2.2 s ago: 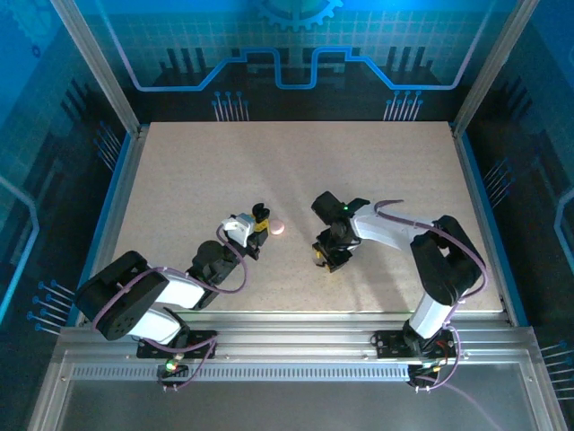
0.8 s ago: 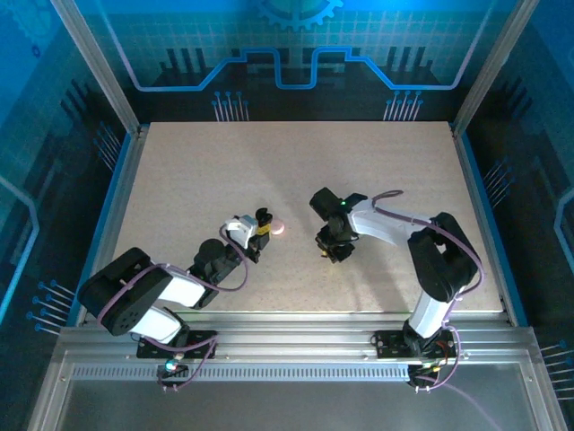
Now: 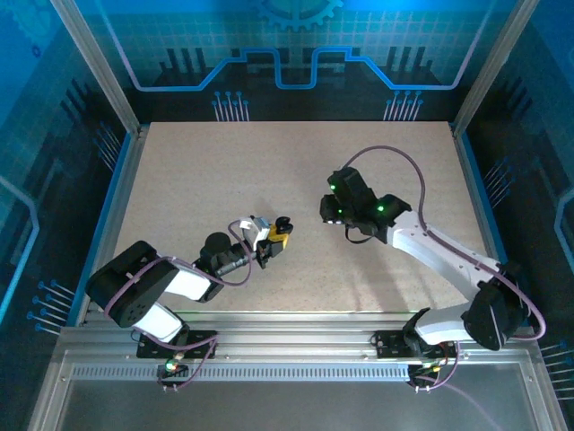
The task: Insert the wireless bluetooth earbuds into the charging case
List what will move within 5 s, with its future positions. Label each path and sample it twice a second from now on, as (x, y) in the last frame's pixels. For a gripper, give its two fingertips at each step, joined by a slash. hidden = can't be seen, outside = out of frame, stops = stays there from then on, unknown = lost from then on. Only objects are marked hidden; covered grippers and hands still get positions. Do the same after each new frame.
black round charging case: (283, 225) (289, 221) (288, 218) stops
robot's left gripper: (283, 230)/(287, 234) (289, 226)/(292, 230) (290, 222)/(293, 226) stops
robot's right gripper: (326, 206)/(331, 207) (307, 200)/(312, 198) (296, 205)/(301, 201) (297, 210)/(301, 204) (294, 221)/(296, 214) (293, 216)/(294, 210) (294, 214)/(295, 209) (294, 219)/(296, 211) (301, 220)/(308, 204) (302, 216)/(316, 205) (296, 223)/(308, 214)

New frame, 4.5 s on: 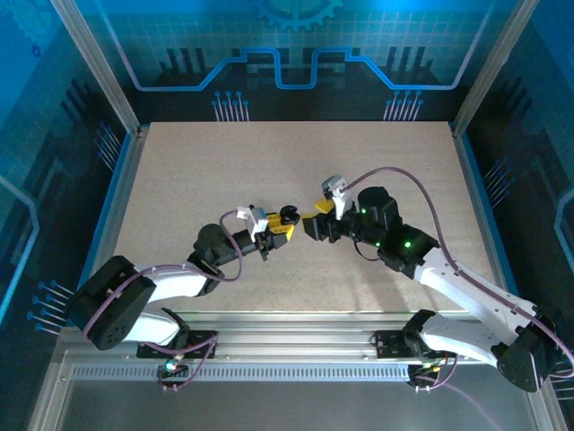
black round charging case: (290, 215) (290, 215) (291, 216) (293, 221) (295, 224) (295, 225) (301, 211) hidden hidden hidden (322, 228)
robot's left gripper: (290, 220)/(292, 225) (290, 220)/(293, 225) (289, 219)/(292, 225) (294, 225)/(296, 232) (295, 229)/(297, 235) (295, 228)/(297, 235) (298, 214)/(301, 219) (318, 213)/(322, 213) (325, 225)/(330, 224) (319, 232)/(330, 229) (307, 225)/(323, 222)
robot's right gripper: (302, 216)/(316, 205) (296, 223)/(308, 214) (306, 212)/(319, 206) (312, 236)/(319, 216) (302, 236)/(304, 217) (307, 240)/(306, 222) (318, 235)/(324, 221) (338, 222)/(351, 220) (353, 227)/(366, 229) (359, 230)/(373, 232) (358, 232)/(374, 233)

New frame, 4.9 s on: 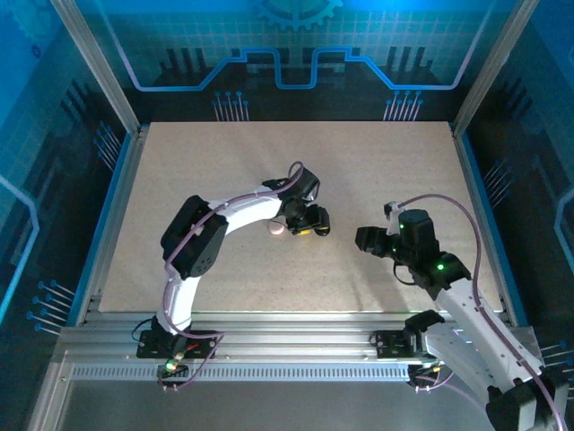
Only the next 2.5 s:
robot's left gripper: (309, 231)/(325, 227) (282, 200)/(304, 199) (197, 204)/(231, 202) (165, 230)/(198, 224) (182, 206)/(214, 204) (179, 199)/(209, 196)
robot's right gripper: (359, 232)/(374, 233) (354, 219)/(384, 217) (374, 202)/(405, 201) (371, 205)/(401, 202) (365, 207)/(393, 200) (364, 207)/(392, 199)

